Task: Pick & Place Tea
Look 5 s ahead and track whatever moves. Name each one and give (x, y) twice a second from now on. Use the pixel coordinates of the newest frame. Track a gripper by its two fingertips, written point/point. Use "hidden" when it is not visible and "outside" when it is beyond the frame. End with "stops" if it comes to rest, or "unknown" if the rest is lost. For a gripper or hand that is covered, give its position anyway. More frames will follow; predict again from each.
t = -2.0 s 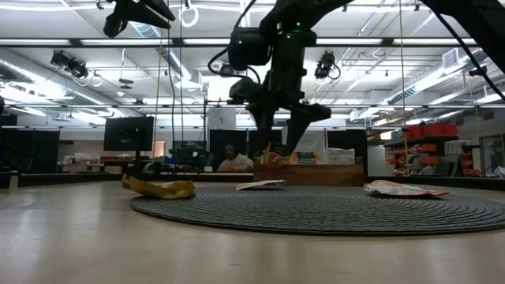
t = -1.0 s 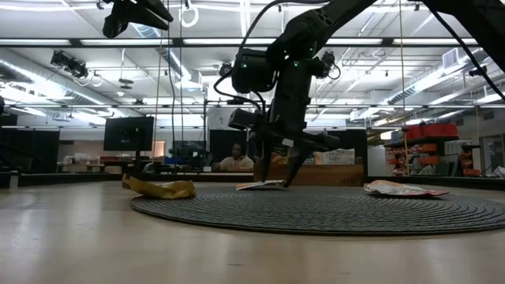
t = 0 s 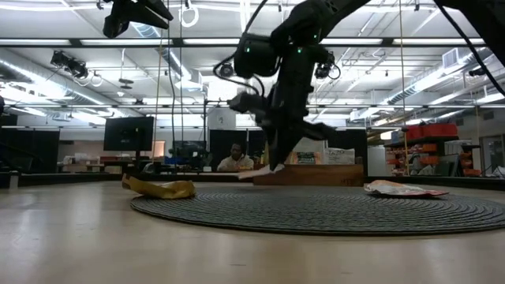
white and orange tea packet: (261, 171) (235, 85) (229, 49) (227, 45) (223, 43) (219, 40) hidden hidden hidden (234, 0) (272, 43)
robot's left gripper: (169, 28)/(172, 20) (174, 26)/(177, 17) (203, 44)/(207, 35) (210, 47)/(216, 38) (209, 47)/(214, 38) (212, 43)/(212, 42) (227, 3)/(227, 3) outside outside outside (220, 16)/(222, 11)
robot's right gripper: (274, 171)/(275, 171) (252, 93)/(252, 93) (244, 53)/(244, 53) (244, 51)/(244, 51) (237, 44)/(237, 44) (238, 43)/(238, 43) outside/(264, 10) outside outside outside (276, 35)/(276, 35)

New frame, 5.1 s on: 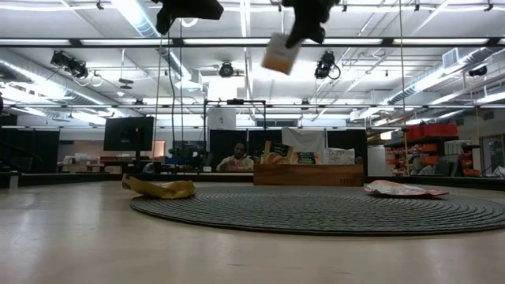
white and orange tea packet: (281, 54) (326, 115) (338, 143) (341, 156) (343, 163) stops
robot's left gripper: (220, 16)/(222, 11) (220, 16)/(222, 10) (220, 16)/(222, 10) (222, 12)/(224, 6) (222, 12)/(224, 6) (219, 19)/(221, 13) (213, 33)/(215, 27) (213, 37)/(216, 32) (214, 36)/(216, 31) (215, 30)/(218, 24) (222, 15)/(224, 8)
robot's right gripper: (287, 47)/(287, 47) (328, 108)/(328, 108) (341, 138)/(341, 138) (342, 152)/(342, 152) (348, 159)/(348, 159) (342, 140)/(347, 140) (357, 111)/(368, 115) (395, 158)/(412, 162) (394, 185)/(414, 190) (378, 187)/(400, 195) (378, 188)/(399, 195)

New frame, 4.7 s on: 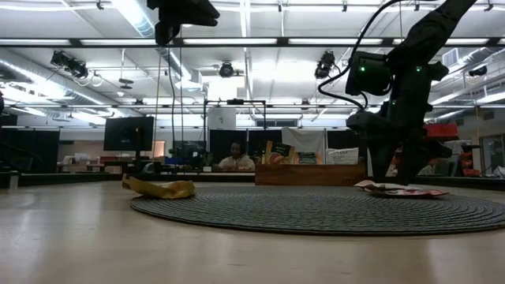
white and orange Tazo tea packet: (383, 186) (383, 186) (383, 187) (383, 187) (383, 186) (384, 175) (356, 134) (294, 63) (281, 31) (278, 23) (277, 18)
robot's left gripper: (216, 25)/(218, 18) (223, 13)/(225, 6) (224, 13)/(225, 6) (224, 13)/(225, 6) (223, 14)/(225, 7) (223, 14)/(224, 7) (223, 16)/(224, 9) (227, 11)/(229, 6) (228, 13)/(234, 5) (247, 15)/(258, 13) (255, 12)/(267, 9)
robot's right gripper: (378, 188)/(400, 195) (378, 188)/(400, 195) (382, 190)/(401, 195) (370, 173)/(385, 179) (379, 191)/(393, 194) (380, 190)/(381, 190) (361, 157)/(361, 157) (285, 74)/(285, 74) (281, 48)/(281, 48) (277, 41)/(277, 41) (274, 34)/(274, 34)

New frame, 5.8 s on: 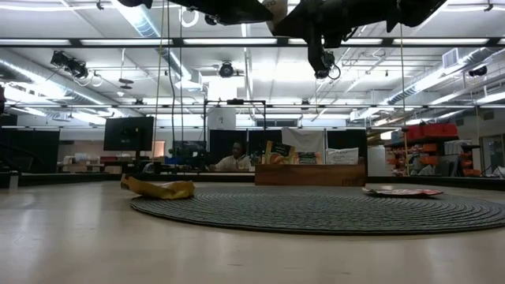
white and orange Tazo tea packet: (275, 12) (267, 30) (259, 49) (252, 64) (250, 66) (249, 66) (249, 65) (251, 67) (256, 75) (308, 105) (327, 133)
robot's left gripper: (265, 17)/(272, 16) (267, 18)/(267, 18) (261, 37)/(261, 37) (238, 63)/(238, 63) (235, 62)/(235, 62) (232, 60)/(232, 60) (232, 59)/(232, 59) (231, 56)/(231, 56) (216, 46)/(218, 40) (209, 35)/(210, 29) (216, 27)/(217, 21)
robot's right gripper: (273, 32)/(273, 32) (273, 34)/(273, 34) (266, 18)/(267, 31) (260, 1)/(263, 19) (245, 18)/(244, 31) (245, 32)/(243, 44) (252, 46)/(250, 58) (250, 56)/(250, 57) (257, 67)/(257, 67) (307, 98)/(307, 98) (328, 127)/(328, 127)

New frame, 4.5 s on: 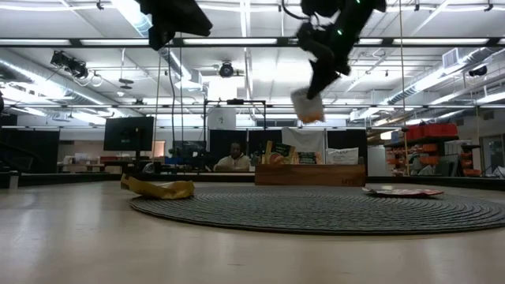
white and orange Tazo tea packet: (308, 105) (327, 133) (335, 147) (342, 161) stops
robot's left gripper: (209, 35)/(210, 29) (216, 27)/(217, 21) (215, 27)/(217, 21) (216, 28)/(217, 22) (216, 28)/(217, 22) (168, 66)/(173, 57) (123, 104)/(154, 90) (113, 146)/(163, 128) (121, 159)/(170, 140) (114, 162)/(161, 146) (102, 179)/(152, 165)
robot's right gripper: (307, 98)/(307, 98) (328, 127)/(328, 127) (335, 143)/(335, 143) (343, 156)/(343, 156) (341, 151)/(345, 151) (329, 102)/(335, 105) (302, 64)/(307, 72) (278, 74)/(281, 84) (265, 81)/(266, 93) (267, 75)/(265, 87) (262, 80)/(262, 91)

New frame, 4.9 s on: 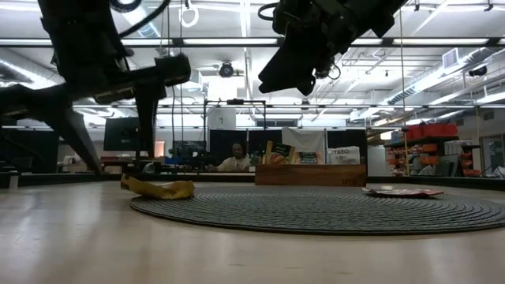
yellow and red tea packet: (157, 189) (157, 189) (157, 189) (156, 189) (153, 190) (148, 184) (149, 162) (169, 116) (188, 74) (204, 59) (208, 57)
robot's left gripper: (101, 172)/(151, 158) (107, 192)/(151, 180) (119, 199)/(162, 184) (118, 203)/(160, 190) (118, 201)/(144, 193) (112, 198)/(119, 197) (130, 138)/(130, 138) (157, 97)/(157, 97) (177, 55)/(177, 55) (193, 44)/(193, 44) (198, 43)/(198, 43)
robot's right gripper: (262, 81)/(262, 91) (259, 78)/(260, 89) (260, 80)/(261, 91) (260, 81)/(261, 91) (262, 84)/(263, 94) (262, 84)/(263, 94) (262, 78)/(263, 89) (232, 20)/(232, 36) (214, 20)/(213, 42) (210, 31)/(210, 52) (210, 43)/(210, 44)

